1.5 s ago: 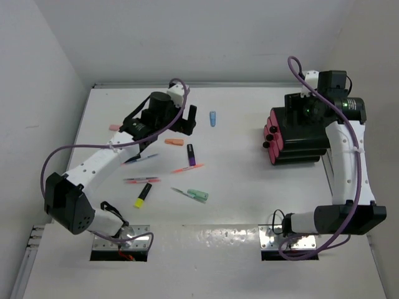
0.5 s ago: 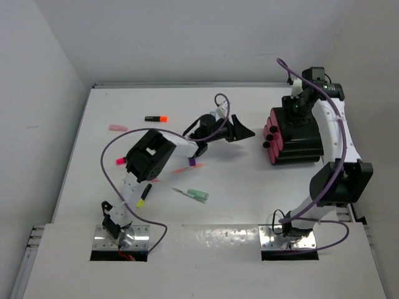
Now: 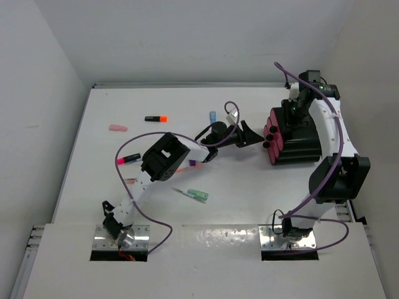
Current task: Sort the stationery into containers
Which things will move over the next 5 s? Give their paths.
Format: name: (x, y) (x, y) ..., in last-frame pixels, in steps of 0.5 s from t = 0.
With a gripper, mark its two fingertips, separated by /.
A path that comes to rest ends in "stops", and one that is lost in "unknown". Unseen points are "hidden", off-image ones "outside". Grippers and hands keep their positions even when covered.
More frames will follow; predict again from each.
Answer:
pink drawer with black knob: (284, 143) (284, 143) (284, 143) (284, 143) (276, 144) (268, 145) (258, 147) (255, 147) stops
robot's left gripper: (259, 141)/(264, 139) (258, 144)/(262, 143) (260, 143)/(265, 142) (264, 145)/(270, 144) (265, 145)/(269, 145) (252, 147)/(255, 146) (239, 151)/(243, 150) (237, 150)/(242, 150) (235, 147)/(239, 147) (227, 139)/(237, 141) (209, 116)/(218, 124)

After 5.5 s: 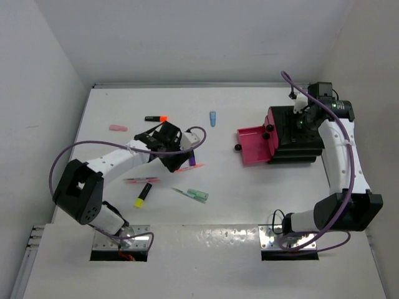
thin orange pen: (188, 168) (188, 168) (199, 158) (213, 145) (228, 136) (247, 136) (256, 143) (257, 147) (251, 145) stops
purple and black highlighter: (191, 154) hidden hidden hidden hidden (186, 129) stops
robot's left gripper: (172, 159)/(179, 168) (176, 163)/(182, 172) (183, 166)/(186, 170) (192, 168)/(192, 169) (230, 136)/(231, 136) (249, 138)/(250, 138) (252, 143)/(254, 143) (235, 137)/(243, 139) (183, 173)/(185, 184) (184, 184)/(184, 194) (185, 187)/(184, 198)
robot's right gripper: (283, 142)/(295, 141) (284, 147)/(296, 146) (284, 148)/(297, 147) (281, 147)/(293, 146) (281, 144)/(293, 143) (281, 144)/(294, 144) (282, 143)/(294, 143) (283, 143)/(293, 144) (285, 133)/(295, 134) (287, 129)/(297, 129) (287, 126)/(297, 126)

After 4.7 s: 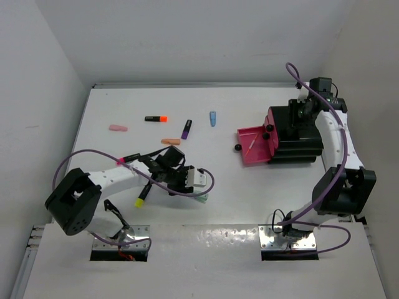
thin green pen: (188, 195) hidden hidden (204, 182) (243, 144) (252, 142) (257, 142) (254, 146) stops
robot's left gripper: (186, 183)/(185, 194) (188, 190)/(186, 200) (188, 203)/(187, 204) (206, 176)/(206, 178) (245, 141)/(246, 142) (255, 138)/(256, 138) (256, 137)/(261, 137) (235, 124)/(242, 128) (152, 163)/(154, 167) (142, 152)/(144, 158) (144, 153)/(146, 159)

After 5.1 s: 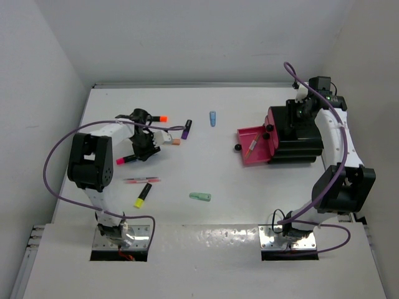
thin blue pen: (142, 159) (149, 159) (206, 150) (252, 138) (257, 136) (258, 144) (259, 149) (257, 148) stops
robot's left gripper: (144, 155)/(146, 161) (148, 160)/(148, 161) (220, 124)/(221, 125) (254, 136)/(255, 137) (258, 136)/(259, 136) (252, 135)/(260, 139) (198, 113)/(202, 120) (136, 182)/(138, 187) (136, 174)/(137, 179) (137, 175)/(138, 179) (140, 174)/(140, 176)

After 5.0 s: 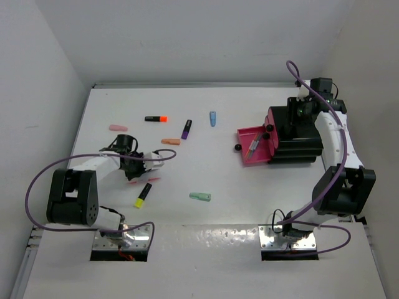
thin purple pen: (143, 174) (159, 146) (224, 133) (248, 135) (252, 139) (258, 146) (262, 153) stops
thin coral-red pen: (144, 181) (143, 179) (143, 179) hidden (143, 179) (143, 179) (143, 179) (143, 179) (143, 179) (143, 179) (162, 171)
robot's left gripper: (140, 174)/(140, 176) (160, 147)/(160, 149) (221, 136)/(222, 137) (247, 138)/(248, 139) (253, 141)/(255, 141) (248, 140)/(255, 142) (194, 119)/(199, 124) (137, 180)/(141, 189) (132, 180)/(135, 185) (136, 178)/(138, 182) (142, 176)/(142, 178)

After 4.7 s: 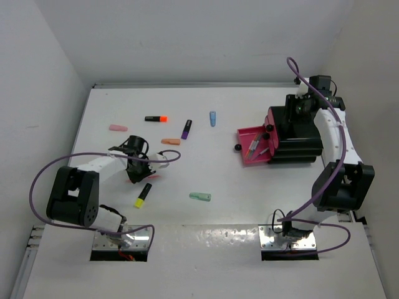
pink drawer with black knob: (256, 145) (256, 145) (256, 145) (256, 145) (256, 145) (256, 145) (256, 145) (256, 145) (256, 145) (262, 144) (271, 143)
thin orange pen: (251, 146) (251, 146) (251, 146) (251, 146) (251, 146) (251, 146) (251, 146) (251, 146) (252, 146) (257, 145) (266, 146)
thin green pen: (253, 145) (253, 145) (253, 145) (253, 145) (253, 145) (253, 145) (253, 145) (253, 145) (254, 145) (259, 145) (266, 146)
thin blue pen: (255, 146) (255, 146) (255, 146) (255, 146) (255, 146) (255, 146) (255, 146) (255, 146) (256, 146) (260, 146) (267, 147)
thin purple pen: (261, 153) (261, 153) (261, 153) (261, 153) (261, 153) (261, 153) (262, 153) (262, 153) (262, 153) (265, 153) (271, 149)
thin coral-red pen: (143, 179) (180, 163) (217, 148) (254, 133) (256, 135) (257, 140) (258, 144) (247, 146) (247, 147) (249, 146) hidden
robot's left gripper: (139, 178)/(140, 181) (153, 156)/(153, 158) (235, 117)/(236, 118) (255, 134)/(256, 135) (254, 141)/(255, 141) (251, 144)/(255, 146) (236, 127)/(236, 127) (221, 149)/(221, 149) (233, 156)/(233, 156) (249, 149)/(249, 149) (258, 146)/(258, 146)

